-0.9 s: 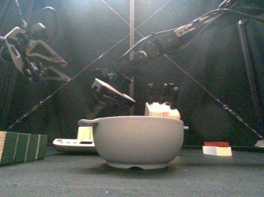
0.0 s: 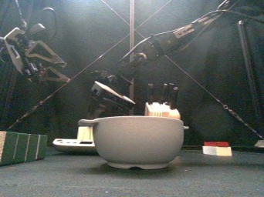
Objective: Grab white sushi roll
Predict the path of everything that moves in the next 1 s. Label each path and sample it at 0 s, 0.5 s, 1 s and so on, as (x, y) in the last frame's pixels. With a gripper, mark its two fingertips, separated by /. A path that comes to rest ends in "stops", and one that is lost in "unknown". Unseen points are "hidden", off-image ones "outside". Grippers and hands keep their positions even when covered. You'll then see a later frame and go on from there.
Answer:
right gripper: (88, 129)/(98, 130) (90, 137)/(98, 136) (92, 137)/(96, 136)

